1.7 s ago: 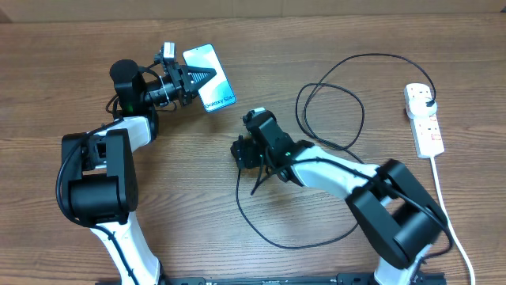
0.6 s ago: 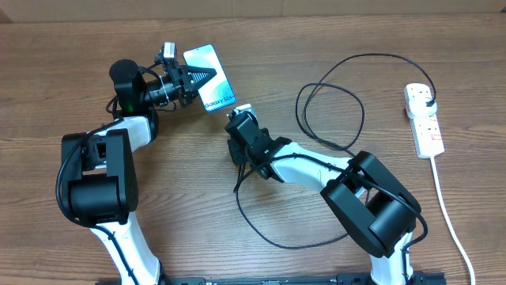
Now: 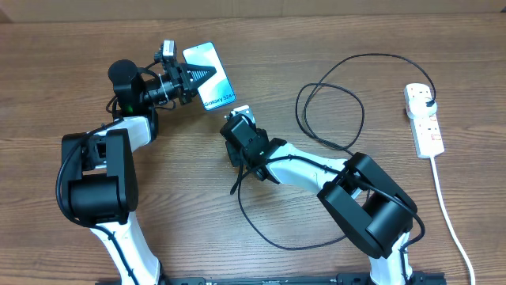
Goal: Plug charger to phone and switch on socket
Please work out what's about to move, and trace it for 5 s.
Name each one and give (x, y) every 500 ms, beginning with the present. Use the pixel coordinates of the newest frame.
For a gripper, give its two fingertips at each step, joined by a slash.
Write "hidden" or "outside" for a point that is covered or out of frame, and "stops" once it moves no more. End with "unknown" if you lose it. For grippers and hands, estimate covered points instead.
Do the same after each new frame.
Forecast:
Galaxy smartphone: (209, 76) (203, 78) (209, 77) (223, 74) (222, 71) (222, 75) (222, 75) (221, 75) (223, 74) stops
black charger cable plug: (240, 142) (240, 132) (237, 129) (232, 131) (231, 121) (231, 117) stops
robot's left gripper: (214, 71)/(214, 71) (205, 71)/(205, 71) (214, 75)/(214, 75) (228, 69)/(228, 69) (227, 66)/(227, 66) (228, 71)/(228, 71) (228, 72)/(228, 72) (228, 72)/(228, 72) (230, 71)/(230, 70) (231, 71)/(231, 71) (232, 76)/(232, 75)
robot's right gripper: (254, 141)/(254, 141) (252, 139)/(252, 139) (248, 140)/(248, 140) (242, 135)/(242, 135) (241, 124)/(241, 124) (241, 120)/(241, 120) stops

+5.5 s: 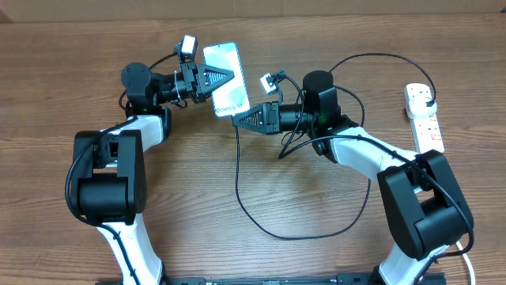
Galaxy smartphone: (226, 78) (227, 79) (228, 79) (230, 79) (231, 80) (230, 88) (227, 97) (228, 106) (232, 115) (236, 119) (238, 122)
black charger cable plug: (234, 117) (235, 117) (236, 117) (237, 117) (238, 118) (237, 124) (235, 131) (237, 139) (241, 148) (244, 153) (246, 155)
robot's left gripper: (234, 77)/(234, 77) (235, 77)/(235, 77) (235, 78)/(235, 77) (237, 78)/(237, 77) (238, 78)/(238, 78) (235, 86)/(235, 86) (227, 89)/(227, 88) (224, 105)/(224, 105) (236, 110)/(236, 110) (236, 114)/(237, 114) (240, 117)/(240, 117)
robot's right gripper: (244, 120)/(244, 120) (244, 119)/(244, 119) (244, 120)/(244, 120) (245, 120)/(245, 120) (246, 121)/(247, 121) (255, 118)/(260, 112) (262, 121)/(274, 121) (267, 121)/(286, 121) (268, 121)/(288, 121) (272, 120)/(292, 121) (272, 121)/(292, 123)

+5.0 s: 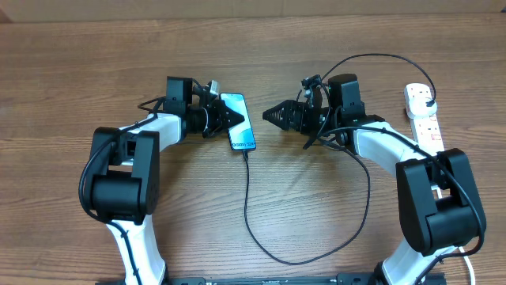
robot's left gripper: (240, 117)/(240, 117) (243, 120)/(248, 115) (241, 120)/(245, 116) (240, 119)/(245, 115) (234, 123)/(242, 116) (219, 123)/(233, 113) (201, 126)/(220, 115) (182, 103)/(205, 98) (200, 112)/(231, 122) (200, 112)/(235, 123) (200, 113)/(235, 123)
robot's right gripper: (272, 121)/(292, 123) (272, 124)/(292, 126) (273, 124)/(293, 127) (273, 124)/(293, 127) (273, 125)/(293, 127) (274, 129)/(294, 132) (318, 120)/(342, 127) (369, 118)/(403, 130) (430, 112)/(450, 126) (442, 121)/(442, 121) (439, 118)/(439, 118)

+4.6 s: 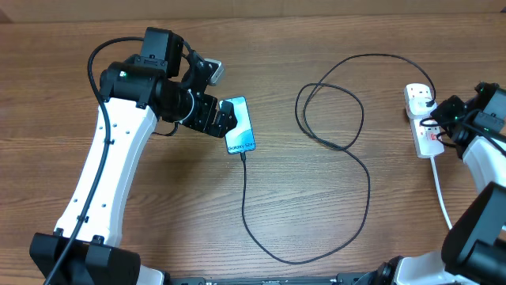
robot's right gripper: (442, 119)/(442, 119) (438, 120)/(438, 120) (438, 123)/(438, 123) (432, 126)/(432, 126) (430, 126)/(430, 126) (429, 126)/(429, 126) (428, 127)/(428, 127) (426, 129)/(426, 129) (413, 130)/(413, 130) (410, 119)/(410, 119) (431, 117)/(431, 117)

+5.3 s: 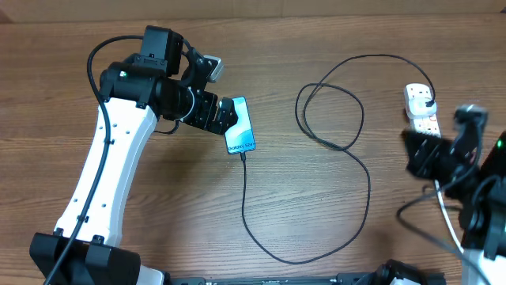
robot's right gripper: (401, 141)/(401, 141) (350, 197)/(375, 180) (356, 199)/(387, 184) (358, 199)/(390, 186) (364, 157)/(402, 134) (337, 170)/(373, 144) (348, 164)/(389, 149) (353, 160)/(394, 150) (350, 164)/(389, 156) stops

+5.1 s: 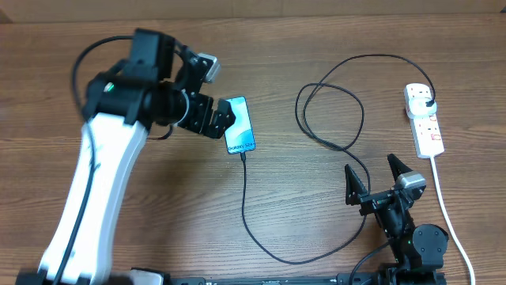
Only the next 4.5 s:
robot's left gripper: (196, 106)/(233, 120) (111, 147)/(169, 163) (98, 182)/(150, 178) (126, 169)/(167, 167) (130, 170)/(168, 166) (125, 171)/(162, 163) stops

